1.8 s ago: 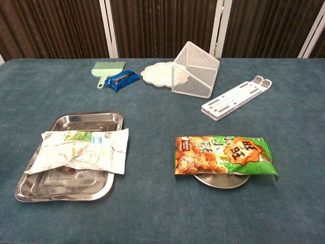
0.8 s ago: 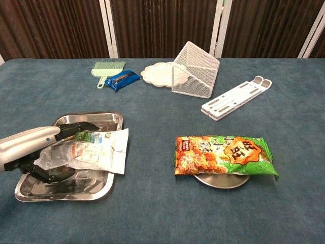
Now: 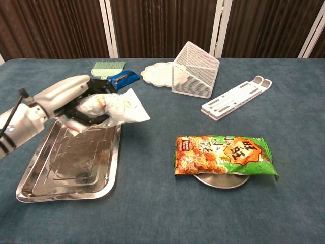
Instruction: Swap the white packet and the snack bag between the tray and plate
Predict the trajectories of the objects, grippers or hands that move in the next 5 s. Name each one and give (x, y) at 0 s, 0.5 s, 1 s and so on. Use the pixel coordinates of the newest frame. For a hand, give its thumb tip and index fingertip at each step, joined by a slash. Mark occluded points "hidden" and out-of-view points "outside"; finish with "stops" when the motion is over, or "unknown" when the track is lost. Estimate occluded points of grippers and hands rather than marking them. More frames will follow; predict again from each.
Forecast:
white packet: (104, 110) (159, 100) (176, 107) (178, 112) stops
green and orange snack bag: (224, 156) (224, 156) (224, 156) (224, 156) (224, 156) (224, 156) (223, 159) (223, 146) (179, 163) (160, 196) (158, 204)
left robot hand: (108, 116)/(113, 91) (163, 105)/(169, 83) (171, 104)/(184, 73) (118, 117)/(136, 77) (35, 127)/(55, 80) (1, 130)/(17, 78) (0, 130)/(10, 77) outside outside outside outside
right robot hand: outside outside outside (303, 184)/(267, 104) (272, 189)/(242, 118) (240, 185)/(219, 137) (228, 175)/(220, 151) (224, 159)/(222, 139) (182, 178)/(178, 154) (184, 211)/(156, 149) (213, 152)/(192, 91)

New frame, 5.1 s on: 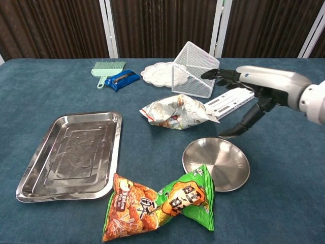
white packet: (178, 112) (178, 112) (195, 112) (229, 134) (241, 151) (235, 156) stops
green and orange snack bag: (158, 204) (158, 204) (158, 204) (158, 204) (159, 204) (160, 203) (160, 203) (160, 203) (164, 205) (163, 198) (155, 165)
left robot hand: outside outside outside outside outside outside (42, 196)/(83, 135) (96, 215)/(136, 155) (136, 226)/(172, 171) (153, 210)/(176, 179) (150, 172)/(159, 149)
right robot hand: (220, 136)/(202, 77) (167, 125)/(161, 81) (172, 107)/(176, 90) (202, 130)/(203, 110) (219, 145)/(216, 119) (240, 145)/(217, 88) outside outside outside outside outside

